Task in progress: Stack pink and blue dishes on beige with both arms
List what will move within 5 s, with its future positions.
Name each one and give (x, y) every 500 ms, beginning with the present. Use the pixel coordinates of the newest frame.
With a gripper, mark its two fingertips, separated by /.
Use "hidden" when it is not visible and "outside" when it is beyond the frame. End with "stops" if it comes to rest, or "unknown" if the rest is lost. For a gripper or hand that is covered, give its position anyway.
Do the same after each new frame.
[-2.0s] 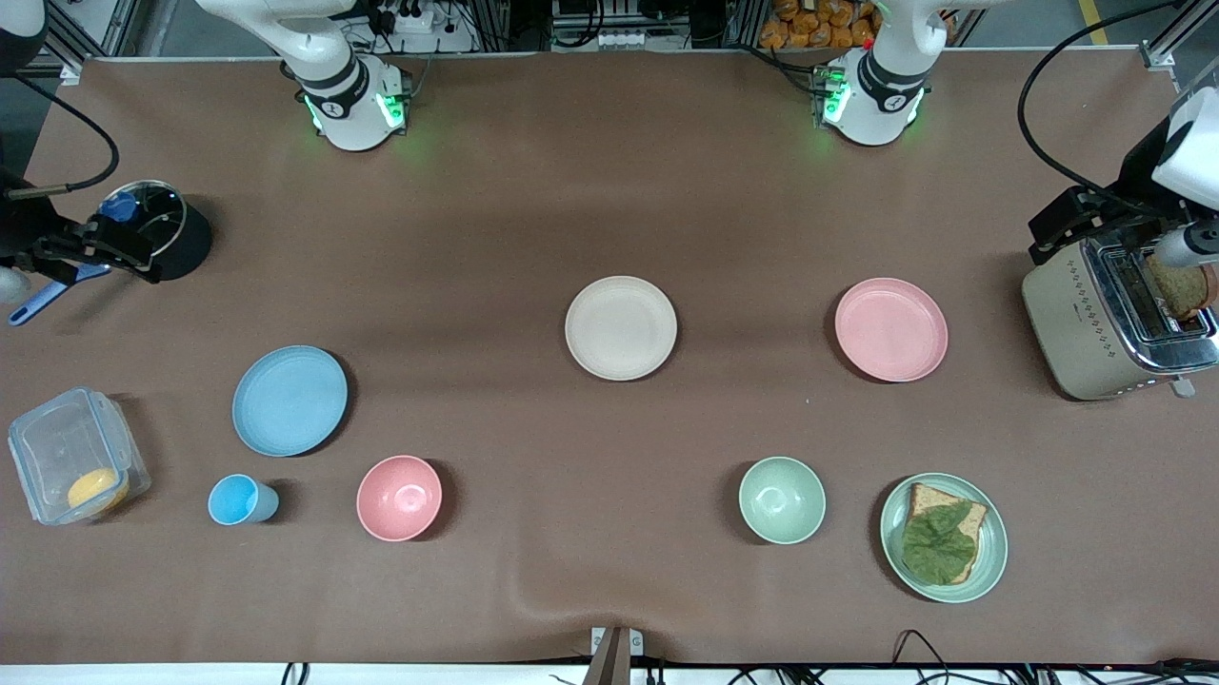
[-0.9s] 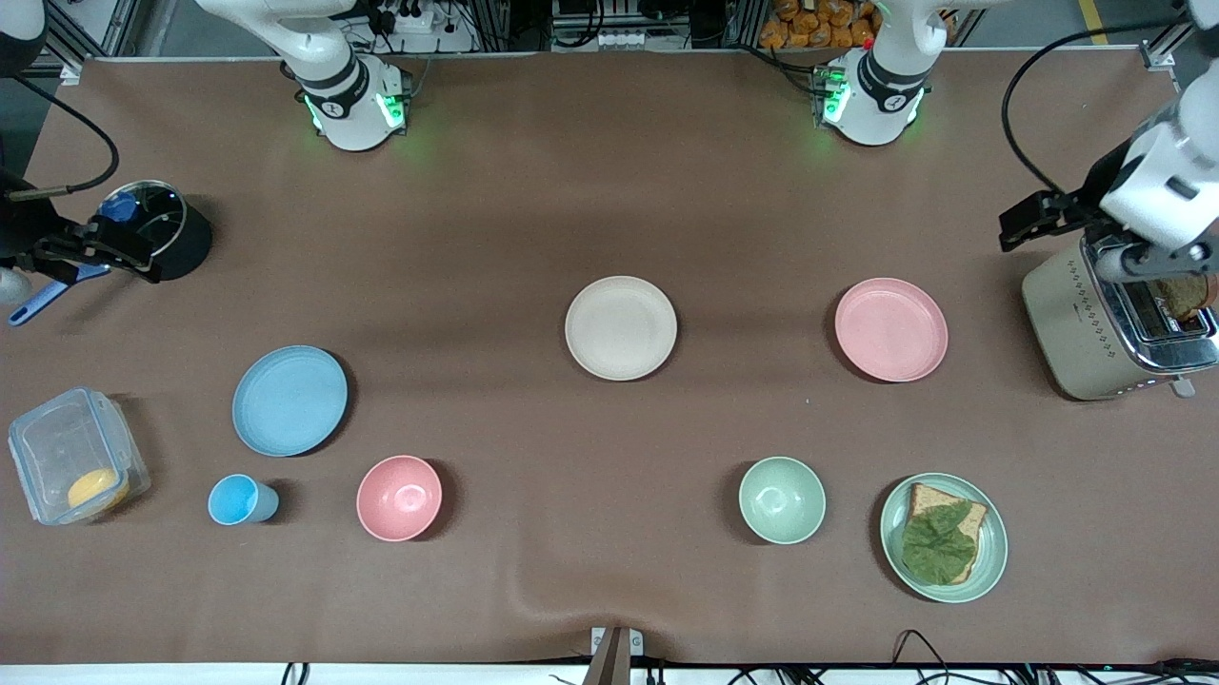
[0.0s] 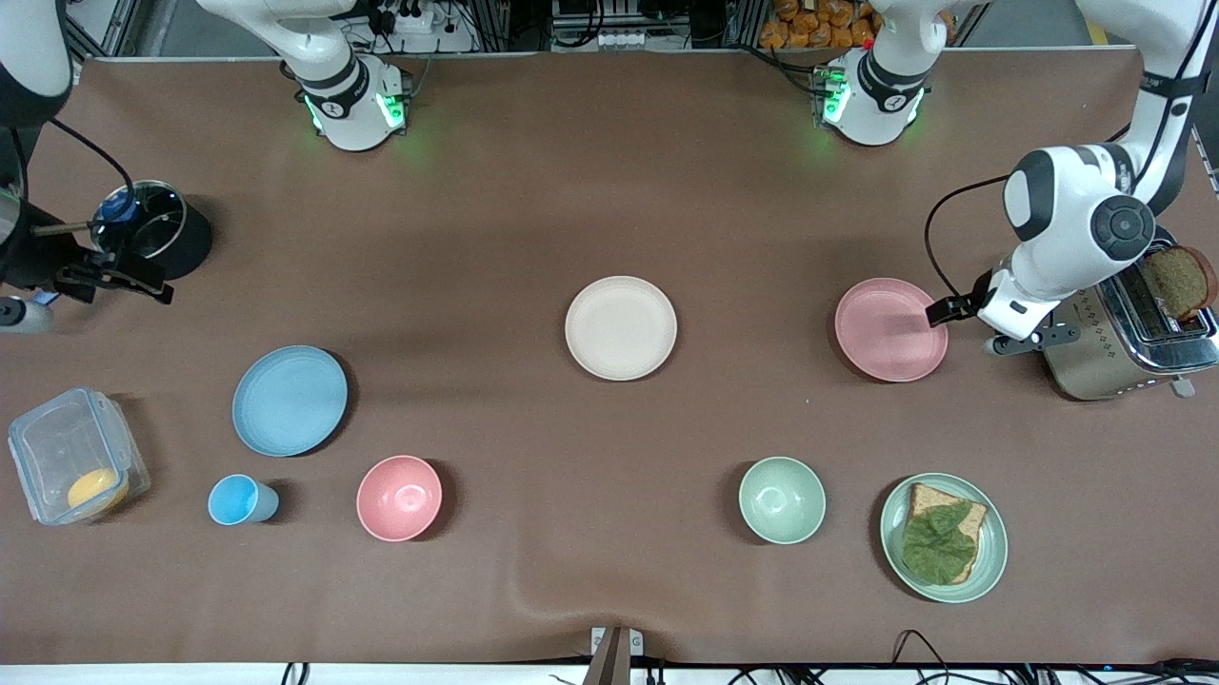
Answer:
pink plate: (891, 329) (891, 329) (893, 329) (894, 330) (877, 341) (853, 351) (745, 333) (676, 316) (642, 313) (624, 313) (621, 315)
robot's left gripper: (933, 323)/(982, 314) (945, 329)/(990, 321) (942, 330)/(985, 323) (941, 331)/(967, 327) (948, 342)/(951, 341) (916, 346)/(919, 346) (803, 321)/(807, 321) (729, 304)/(732, 303) (690, 301)/(693, 301) (679, 306)/(681, 306) (671, 303)/(673, 303)
robot's right gripper: (95, 296)/(167, 297) (108, 322)/(172, 328) (117, 352)/(175, 360) (130, 367)/(184, 376) (133, 386)/(185, 395) (138, 401)/(188, 408) (140, 402)/(190, 408) (146, 405)/(196, 411) (163, 409)/(211, 415) (202, 413)/(249, 417) (207, 412)/(253, 416)

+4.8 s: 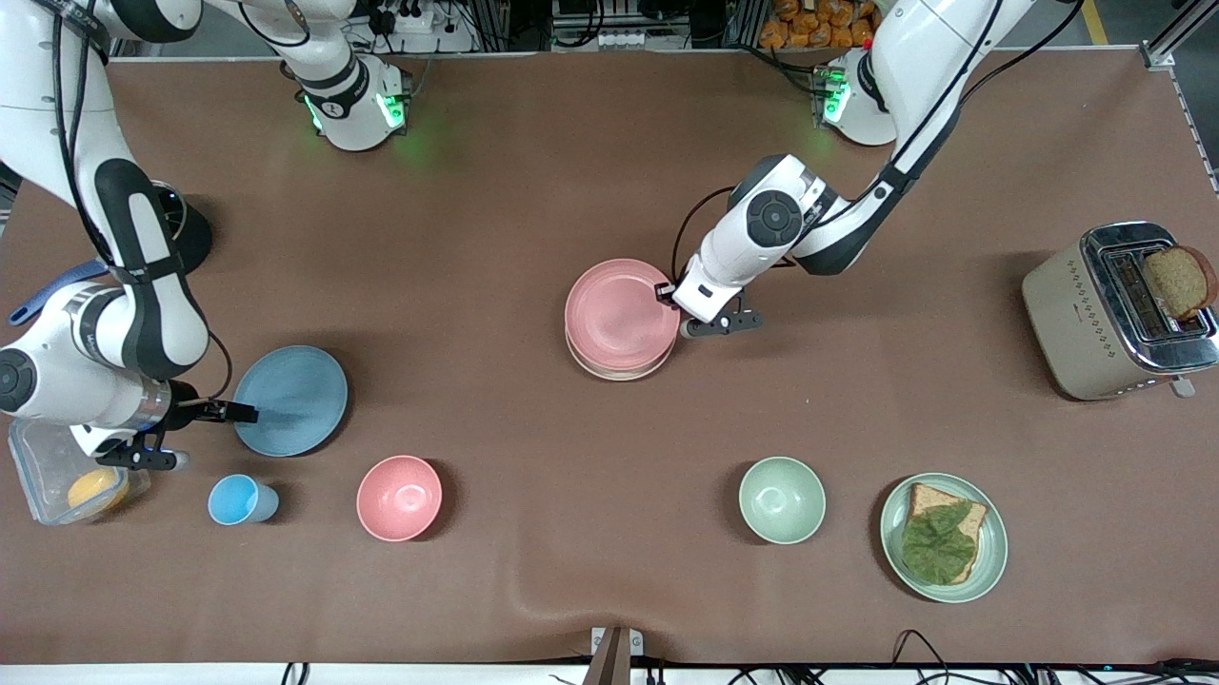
blue plate: (290, 400) (290, 400) (290, 400) (293, 408) (296, 416) (299, 424) (306, 420) (327, 407) (409, 379) (544, 334) (611, 314)
robot's left gripper: (673, 304)/(675, 304) (671, 305)/(673, 304) (665, 315)/(677, 313) (692, 342)/(744, 332) (847, 363)/(903, 334) (1007, 324)/(1070, 289) (1078, 310)/(1156, 288) (1053, 319)/(1131, 301) stops
robot's right gripper: (205, 413)/(252, 416) (209, 411)/(255, 415) (212, 411)/(258, 415) (220, 410)/(265, 415) (238, 412)/(260, 415) (248, 415)/(252, 415) (250, 411)/(252, 411) (262, 398)/(264, 399) (342, 365)/(344, 365) (492, 318)/(495, 318) (562, 296)/(565, 296)

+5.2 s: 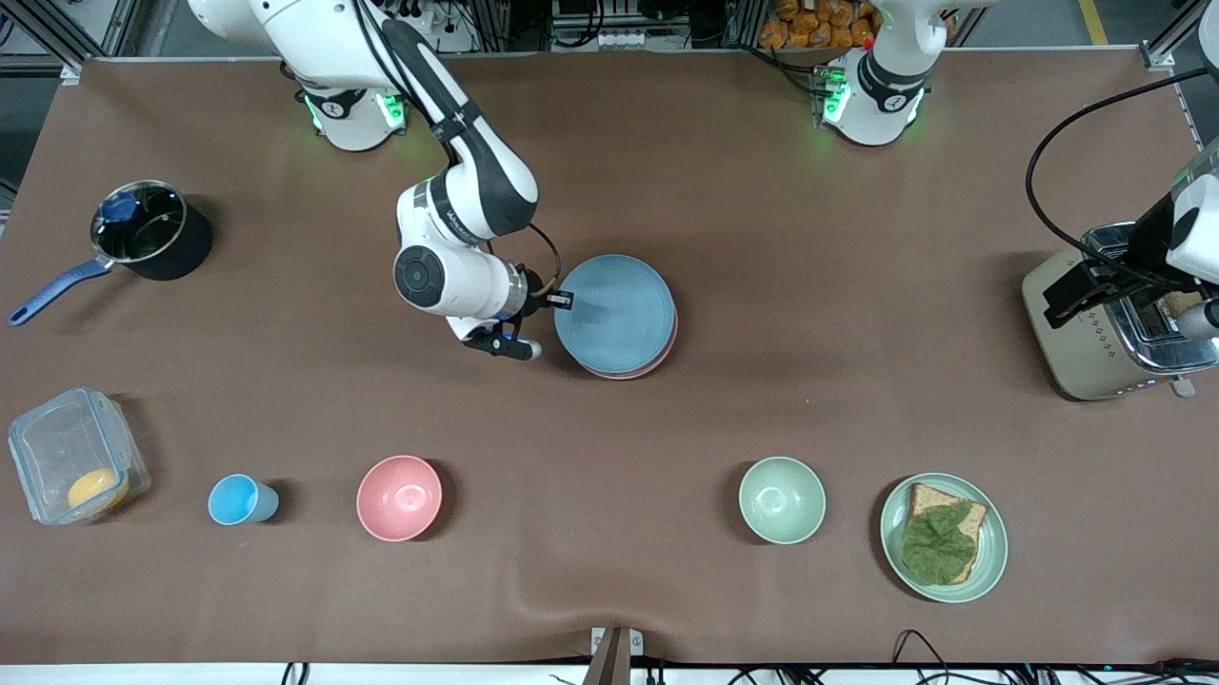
robot's left gripper: (1054, 321)/(1132, 303) (1053, 321)/(1130, 303) (1056, 322)/(1133, 303) (1057, 322)/(1135, 303) (1020, 308)/(1094, 293) (1010, 276)/(1085, 263) (1008, 240)/(1087, 229) (1019, 238)/(1100, 232) (1032, 237)/(1113, 231) stops
robot's right gripper: (559, 298)/(562, 299) (560, 304)/(562, 305) (563, 298)/(577, 301) (459, 313)/(505, 320) (316, 322)/(367, 325) (216, 331)/(270, 331) (172, 322)/(234, 318) (152, 322)/(219, 317) (150, 321)/(218, 314) (113, 308)/(184, 299) (116, 284)/(186, 274)

